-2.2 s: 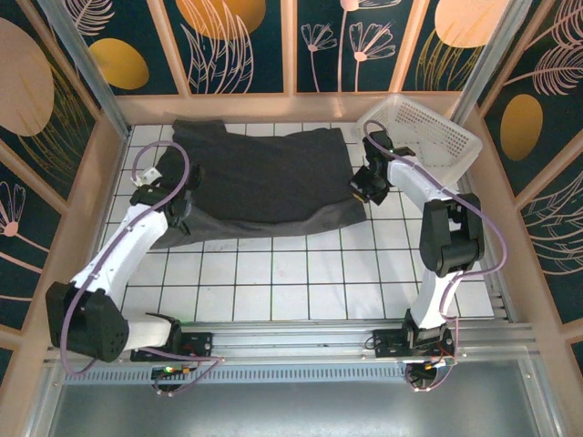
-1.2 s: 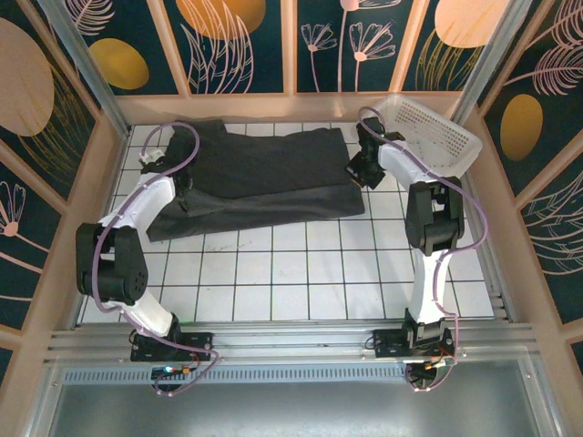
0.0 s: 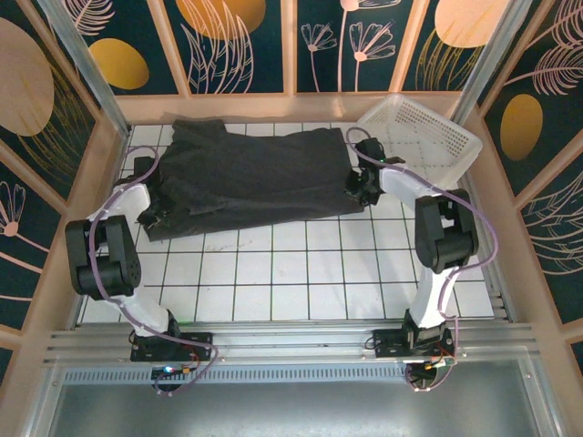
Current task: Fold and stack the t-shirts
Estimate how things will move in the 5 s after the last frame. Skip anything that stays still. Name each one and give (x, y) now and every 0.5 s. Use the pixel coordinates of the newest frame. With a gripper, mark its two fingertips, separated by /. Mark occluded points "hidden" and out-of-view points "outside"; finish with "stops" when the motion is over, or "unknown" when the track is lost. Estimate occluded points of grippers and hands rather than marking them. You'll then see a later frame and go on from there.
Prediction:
dark grey t-shirt: (252, 180) (253, 186) (255, 209) (255, 209) (255, 209) (255, 209) (255, 209) (255, 209) (255, 209) (255, 209) (245, 221)
robot's left gripper: (155, 221)/(163, 214) (158, 236)/(164, 228) (153, 254)/(161, 241) (184, 252)/(190, 233) (194, 244)/(196, 238) (214, 201)/(214, 201) (227, 208)/(227, 208) (233, 213)/(233, 213) (222, 202)/(236, 197) (190, 222)/(193, 219) (174, 246)/(177, 241)
robot's right gripper: (351, 195)/(355, 196) (351, 207)/(354, 208) (358, 235)/(365, 238) (300, 193)/(313, 198) (294, 193)/(305, 198) (302, 191)/(312, 195) (304, 191)/(315, 195) (305, 193)/(315, 198) (312, 209)/(323, 213) (334, 227)/(342, 229) (331, 240)/(340, 242)

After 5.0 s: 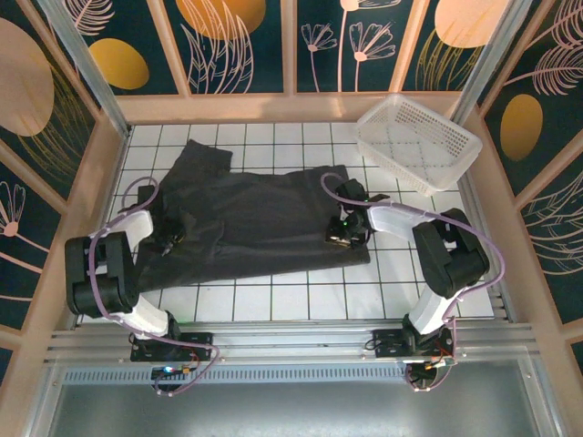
robot's left gripper: (173, 246)/(177, 242) (146, 212)/(153, 201) (160, 157)/(167, 148) (169, 148)/(180, 139) (173, 151)/(185, 141) (178, 149)/(185, 143) (185, 153)/(185, 153) (184, 140)/(184, 140) (184, 141)/(184, 141) (183, 141)/(183, 141) (185, 147)/(185, 147)
robot's right gripper: (331, 241)/(340, 243) (320, 224)/(334, 227) (329, 173)/(342, 178) (340, 144)/(351, 150) (346, 143)/(356, 149) (340, 148)/(350, 154) (342, 153)/(352, 158) (339, 163)/(350, 168) (335, 168)/(345, 173) (334, 171)/(344, 176) (340, 175)/(340, 175)

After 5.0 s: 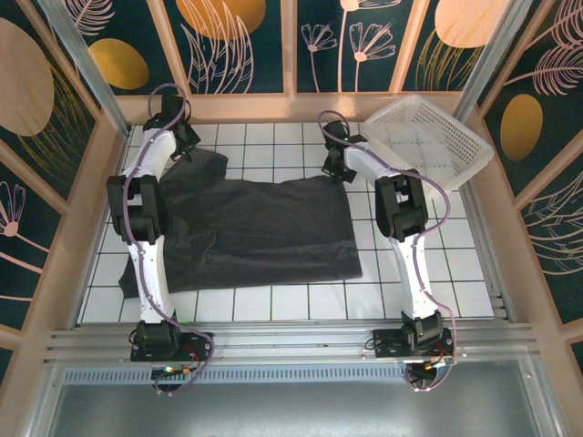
dark grey t-shirt: (237, 229) (237, 231) (237, 242) (239, 246) (241, 250) (242, 252) (242, 254) (242, 255) (242, 251) (240, 228) (241, 209)
robot's left gripper: (185, 147)/(185, 147) (170, 158)/(170, 158) (143, 196)/(143, 196) (143, 250)/(143, 250) (141, 271)/(141, 271) (126, 263)/(126, 263) (126, 271)/(126, 271) (127, 256)/(139, 240) (139, 235)/(144, 228) (138, 211)/(141, 207) (135, 192)/(143, 180)
robot's right gripper: (340, 175)/(340, 175) (342, 170)/(342, 170) (350, 187)/(350, 187) (351, 223)/(351, 223) (355, 229)/(355, 229) (361, 231)/(361, 231) (358, 236)/(358, 236) (354, 224)/(364, 227) (338, 225)/(344, 226) (346, 198)/(352, 201) (352, 180)/(359, 182)

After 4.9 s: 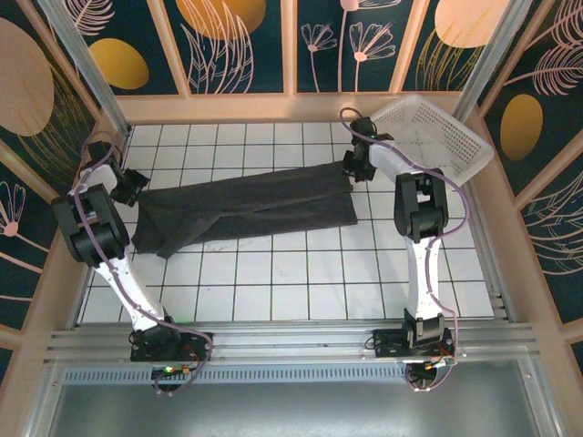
robot's left gripper: (136, 198)/(144, 186) (176, 201)/(185, 191) (182, 204)/(191, 196) (193, 218)/(196, 216) (211, 241)/(215, 237) (167, 226)/(177, 217) (159, 240)/(168, 233) (165, 234)/(165, 234) (152, 208)/(152, 208) (146, 193)/(146, 193) (143, 203)/(151, 197)
robot's right gripper: (349, 173)/(355, 175) (355, 195)/(359, 197) (350, 189)/(353, 190) (341, 172)/(345, 173) (338, 172)/(341, 173) (301, 177)/(306, 179) (288, 180)/(294, 183) (289, 180)/(294, 182) (291, 179)/(295, 181) (297, 177)/(302, 179) (311, 179)/(313, 180)

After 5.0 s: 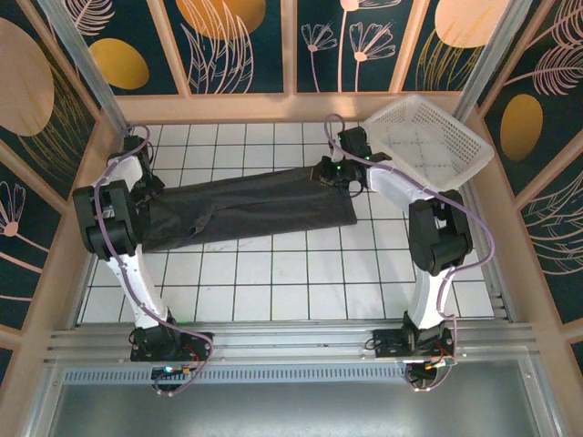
dark grey t-shirt: (242, 208) (243, 208) (252, 198) (298, 202) (301, 209) (301, 209) (299, 209) (297, 216) (295, 218) (294, 205) (293, 193)
robot's left gripper: (141, 204)/(152, 197) (171, 231)/(178, 220) (179, 208)/(186, 198) (248, 147)/(254, 139) (263, 144)/(272, 132) (244, 209)/(258, 199) (259, 284)/(276, 278) (263, 297)/(273, 293) (259, 310)/(259, 310) (264, 250)/(264, 250) (264, 212)/(264, 212)
robot's right gripper: (313, 177)/(316, 178) (326, 176)/(328, 176) (348, 188)/(348, 188) (346, 254)/(347, 255) (324, 261)/(333, 263) (345, 270)/(361, 274) (345, 281)/(345, 281) (336, 290)/(336, 290) (332, 302)/(332, 302) (326, 253)/(326, 253) (321, 207)/(321, 207)

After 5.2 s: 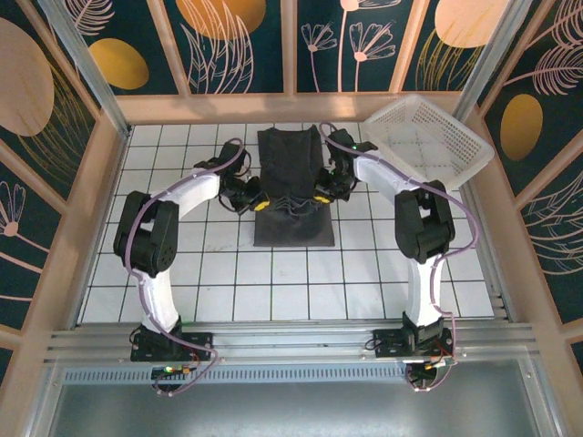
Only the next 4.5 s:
dark grey t-shirt: (292, 188) (292, 187) (292, 187) (292, 175) (291, 157) (288, 161) (285, 172) (281, 183) (280, 180) (280, 177)
robot's left gripper: (265, 204)/(265, 204) (248, 209)/(261, 198) (250, 247)/(261, 234) (263, 238)/(265, 236) (266, 190)/(266, 190) (256, 214)/(256, 214) (245, 259)/(245, 259) (246, 186)/(246, 186) (241, 160)/(251, 147) (270, 201)/(278, 182)
robot's right gripper: (320, 199)/(320, 199) (323, 192)/(338, 199) (323, 232)/(339, 238) (321, 238)/(329, 242) (325, 191)/(325, 191) (324, 212)/(324, 212) (318, 256)/(318, 256) (314, 184)/(314, 184) (306, 144)/(316, 152) (323, 161)/(335, 170)

